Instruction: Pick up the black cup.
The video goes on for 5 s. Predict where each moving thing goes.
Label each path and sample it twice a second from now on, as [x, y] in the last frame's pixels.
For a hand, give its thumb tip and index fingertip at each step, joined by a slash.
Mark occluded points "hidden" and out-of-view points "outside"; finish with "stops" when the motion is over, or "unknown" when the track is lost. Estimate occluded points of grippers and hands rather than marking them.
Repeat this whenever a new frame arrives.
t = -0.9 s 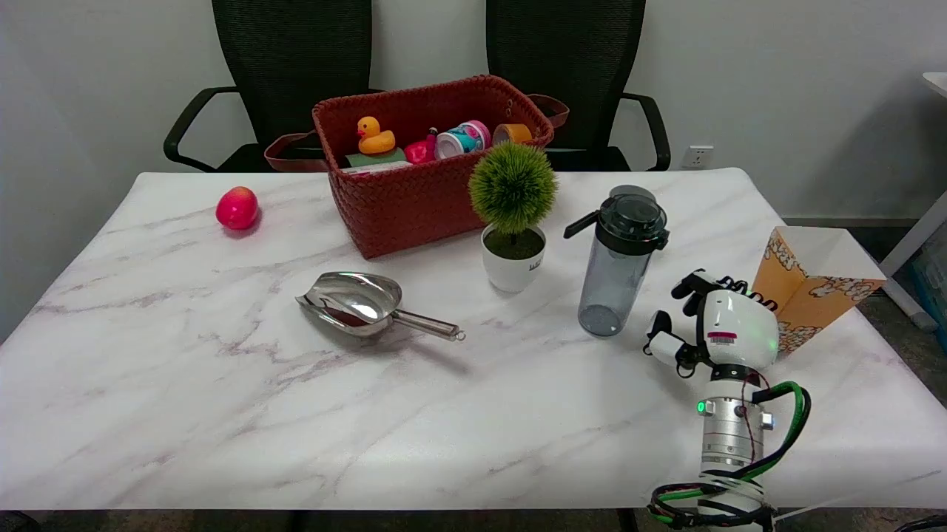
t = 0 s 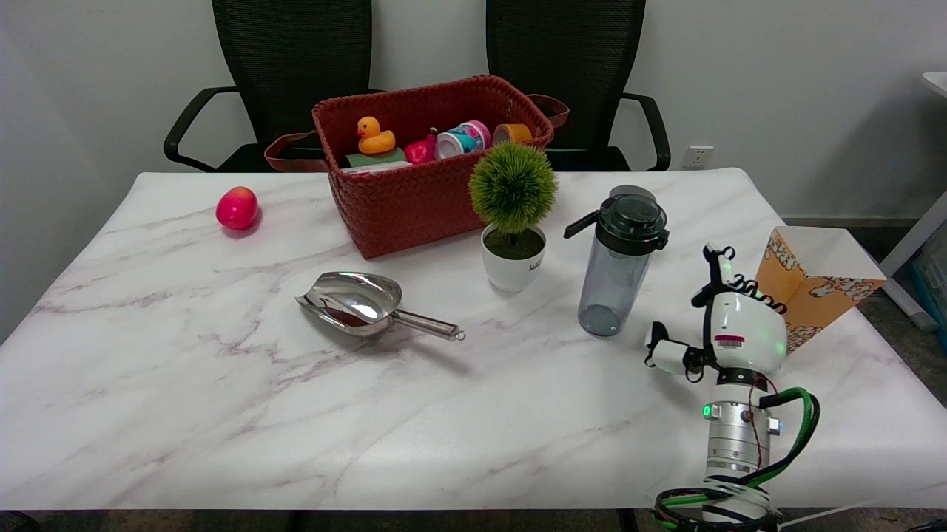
five-fingered robot hand: [657, 325]/[707, 251] [630, 341]/[714, 240] [603, 356]/[721, 229] [589, 357]/[724, 221] [583, 347]/[725, 216] [582, 345]/[718, 218] [582, 343]/[712, 220] [589, 335]/[710, 223] [584, 321]/[700, 222] [584, 312]/[688, 219] [583, 303]/[676, 217]

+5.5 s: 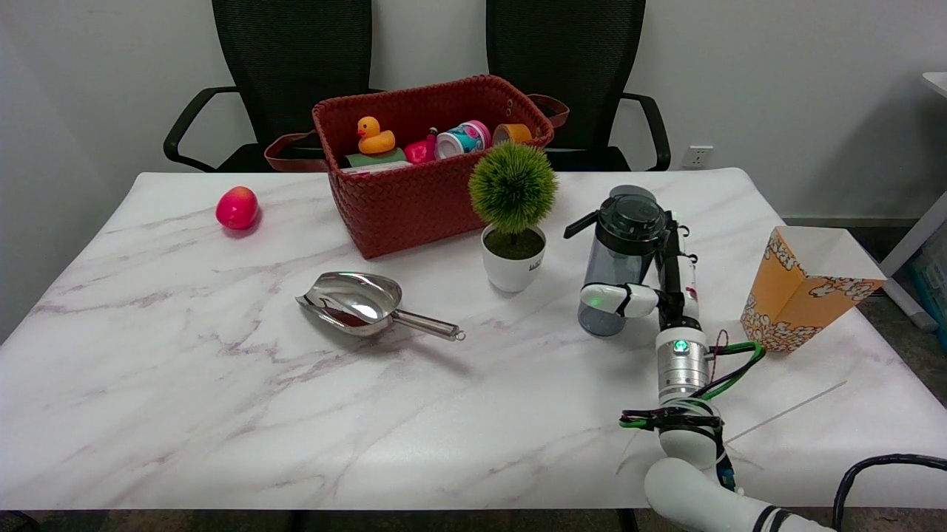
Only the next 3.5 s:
five-fingered robot hand: [583, 294]/[664, 214] [582, 293]/[656, 217] [576, 293]/[644, 222] [568, 293]/[629, 229] [572, 283]/[620, 240] [575, 272]/[611, 251] [576, 267]/[607, 250] [572, 258]/[604, 240]

